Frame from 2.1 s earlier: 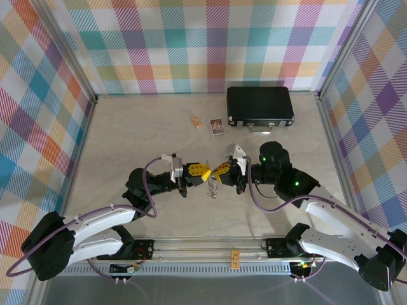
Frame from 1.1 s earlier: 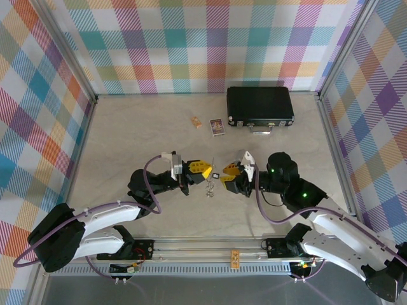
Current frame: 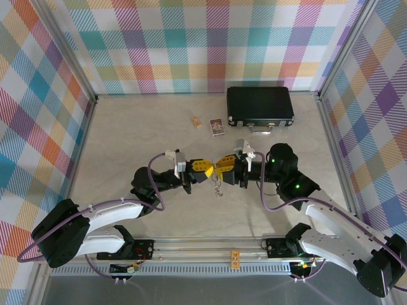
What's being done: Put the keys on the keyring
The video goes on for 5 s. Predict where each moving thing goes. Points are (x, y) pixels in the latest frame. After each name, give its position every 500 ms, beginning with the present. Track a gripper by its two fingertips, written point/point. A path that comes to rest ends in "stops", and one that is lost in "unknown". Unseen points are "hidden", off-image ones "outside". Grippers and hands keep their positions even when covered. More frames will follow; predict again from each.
metal keyring plate with rings: (216, 179) (212, 180) (211, 183) (210, 185) (210, 187) (210, 187) (211, 186) (211, 186) (210, 181) stops
robot's left gripper: (213, 165)/(213, 165) (213, 165)/(213, 166) (206, 160)/(208, 165) (203, 166)/(205, 172) (206, 169)/(207, 175) (208, 172)/(210, 177) (210, 174)/(211, 177) (211, 176)/(211, 176) (208, 170)/(208, 170) (208, 166)/(208, 166) (207, 166)/(207, 166)
robot's right gripper: (216, 170)/(217, 165) (216, 169)/(216, 169) (216, 168)/(216, 168) (216, 171)/(216, 170) (215, 177)/(215, 177) (213, 179)/(213, 179) (213, 179)/(213, 179) (214, 178)/(214, 178) (220, 181)/(223, 171) (215, 175)/(218, 166) (212, 167)/(213, 166)

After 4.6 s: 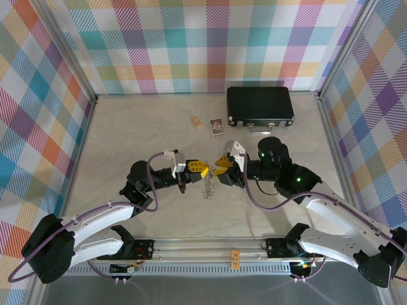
metal keyring plate with rings: (208, 180) (209, 179) (211, 178) (209, 180) (208, 182) (208, 180) (209, 177) (207, 175) (209, 174) stops
robot's left gripper: (208, 166)/(208, 166) (207, 166)/(207, 166) (207, 166)/(207, 166) (207, 166)/(207, 166) (206, 166)/(206, 166) (209, 164)/(209, 164) (209, 163)/(209, 163) (207, 158)/(207, 159) stops
robot's right gripper: (213, 172)/(216, 165) (213, 166)/(213, 166) (215, 171)/(216, 168) (214, 173)/(215, 171) (212, 172)/(212, 172) (213, 174)/(214, 170) (223, 175)/(225, 170) (226, 170)/(229, 164) (218, 165)/(220, 159) (213, 161)/(215, 156) (211, 162)/(212, 160)

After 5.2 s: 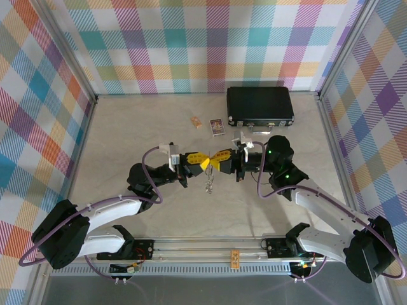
metal keyring plate with rings: (210, 174) (209, 177) (212, 175) (209, 182) (213, 186) (212, 182) (210, 180) (209, 180) (211, 178) (209, 176) (208, 173)
robot's left gripper: (209, 158)/(209, 158) (205, 156)/(206, 160) (204, 165)/(205, 169) (205, 167)/(207, 172) (208, 169)/(209, 173) (210, 173)/(210, 173) (208, 172)/(208, 172) (205, 167)/(205, 167) (205, 163)/(205, 163) stops
robot's right gripper: (211, 161)/(211, 161) (214, 164)/(214, 164) (217, 166)/(217, 166) (213, 172)/(213, 172) (212, 175)/(212, 175) (213, 175)/(213, 174) (212, 175)/(213, 168) (218, 172)/(221, 165) (212, 166)/(213, 162) (213, 165)/(213, 164) (213, 166)/(213, 166)

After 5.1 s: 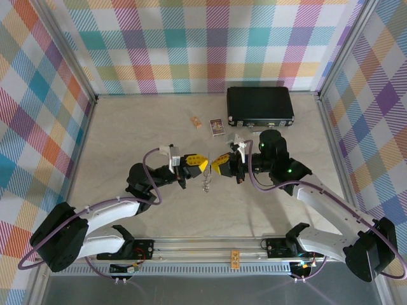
metal keyring plate with rings: (207, 173) (206, 176) (211, 176) (208, 174) (210, 177) (211, 178) (216, 177) (213, 185) (213, 185) (213, 185) (210, 179)
key with black tag: (211, 169) (211, 172) (212, 171) (212, 172) (213, 173) (215, 175) (219, 174) hidden hidden hidden (212, 175)
robot's left gripper: (207, 160)/(207, 160) (208, 161)/(208, 161) (209, 161)/(209, 161) (209, 162)/(209, 162) (210, 162)/(210, 162) (204, 159)/(207, 168) (205, 168)/(208, 175) (207, 172)/(209, 178) (208, 174)/(209, 178) (210, 177)/(210, 177) (209, 170)/(209, 170)
robot's right gripper: (212, 166)/(212, 166) (212, 169)/(213, 163) (215, 168)/(216, 163) (212, 167)/(213, 163) (211, 166)/(212, 166) (216, 165)/(216, 165) (218, 169)/(218, 169) (213, 176)/(213, 176) (212, 177)/(212, 177) (212, 177)/(212, 176) (220, 174)/(222, 168)

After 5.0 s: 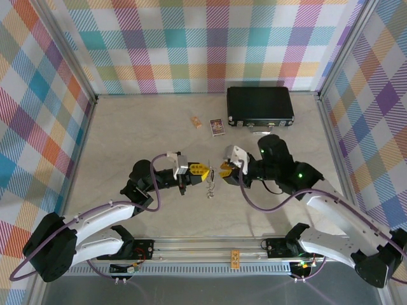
robot's right gripper: (220, 174)/(222, 168) (217, 165)/(218, 160) (215, 164)/(216, 160) (214, 164)/(214, 164) (212, 164)/(212, 164) (211, 168)/(211, 168) (215, 169)/(215, 165) (214, 168)/(215, 164) (212, 168)/(213, 163) (212, 165)/(212, 165) (213, 168)/(213, 168)

